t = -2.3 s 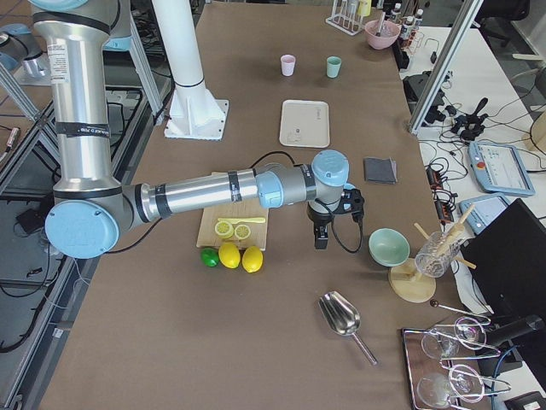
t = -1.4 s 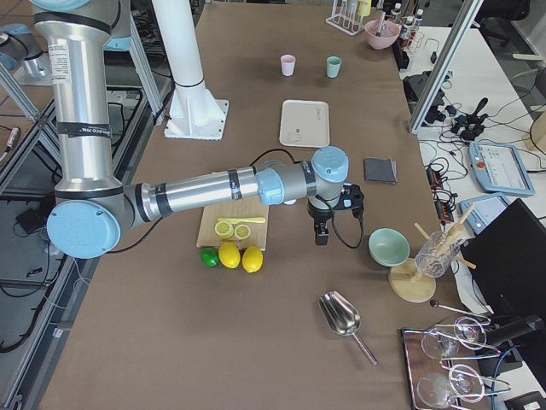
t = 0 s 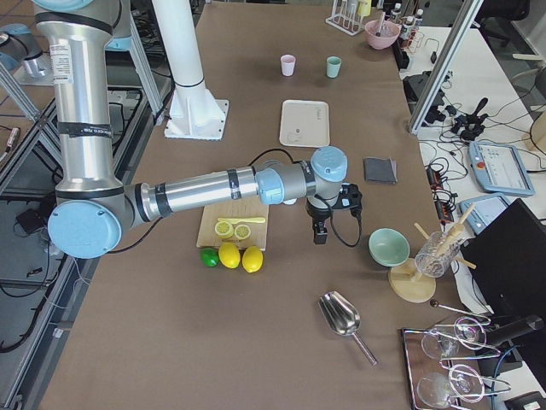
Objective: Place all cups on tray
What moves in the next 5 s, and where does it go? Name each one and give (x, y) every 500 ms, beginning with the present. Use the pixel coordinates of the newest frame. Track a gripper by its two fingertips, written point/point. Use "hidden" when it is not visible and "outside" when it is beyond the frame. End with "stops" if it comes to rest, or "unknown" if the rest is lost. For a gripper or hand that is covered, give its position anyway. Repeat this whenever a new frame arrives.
white cup: (289, 193) (289, 193) (289, 193) (289, 193) (289, 193) (293, 169) (296, 150) (294, 142) (292, 135) (291, 131) (291, 131)
pink cup: (288, 65) (288, 65) (288, 65) (288, 65) (288, 65) (288, 65) (288, 66) (291, 68) (294, 71) (296, 77) (296, 89)
left gripper (near arm): (320, 243)/(320, 239) (312, 226)/(312, 221) (306, 211)/(306, 207) (302, 207)/(302, 203) (298, 202)/(298, 198) (301, 178)/(301, 173) (303, 157)/(303, 153) (301, 147)/(301, 143) (298, 138)/(298, 134) (304, 142)/(304, 138) (321, 165)/(321, 161)
right gripper (far arm): outside outside (310, 19)/(310, 17) (310, 23)/(310, 21) (310, 27)/(310, 25) (301, 42)/(301, 39) (295, 55)/(295, 51) (296, 60)/(296, 57) (297, 66)/(297, 63) (298, 74)/(298, 71) (299, 85)/(299, 82)

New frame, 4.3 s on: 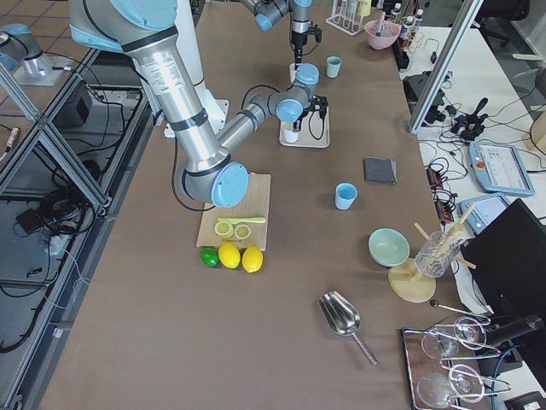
blue cup: (346, 196) (346, 196) (346, 196) (346, 195) (346, 194) (346, 192) (342, 185) (330, 162) (318, 139) (311, 126) (311, 126)
pink cup: (296, 73) (296, 84) (297, 95) (297, 105) stops
left gripper (near arm): (297, 132)/(297, 128) (314, 155)/(314, 151) (330, 178)/(330, 174) (345, 198)/(345, 194) (347, 197)/(347, 193) (349, 197)/(349, 193) (347, 190)/(347, 185) (333, 166)/(333, 161) (319, 142)/(319, 138) (312, 128)/(312, 124) (319, 126)/(319, 122)
right gripper (far arm): (298, 69)/(298, 66) (298, 81)/(298, 77) (299, 92)/(299, 88) (300, 100)/(300, 97) (307, 90)/(307, 86) (314, 79)/(314, 76) (320, 71)/(320, 67) (325, 68)/(325, 64) (330, 64)/(330, 61) (336, 64)/(336, 61) (337, 66)/(337, 62)

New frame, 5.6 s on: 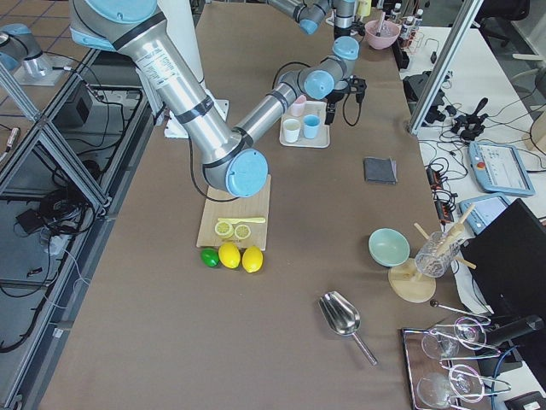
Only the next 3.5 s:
left gripper (near arm): (328, 125)/(328, 120) (335, 153)/(335, 148) (341, 182)/(342, 176) (340, 203)/(341, 198) (338, 223)/(339, 218) (338, 243)/(338, 238) (336, 249)/(336, 245) (334, 255)/(334, 251)
right gripper (far arm): (340, 67)/(340, 64) (331, 81)/(331, 78) (323, 95)/(323, 92) (324, 79)/(324, 76) (327, 50)/(327, 47) (326, 20)/(326, 17) outside outside

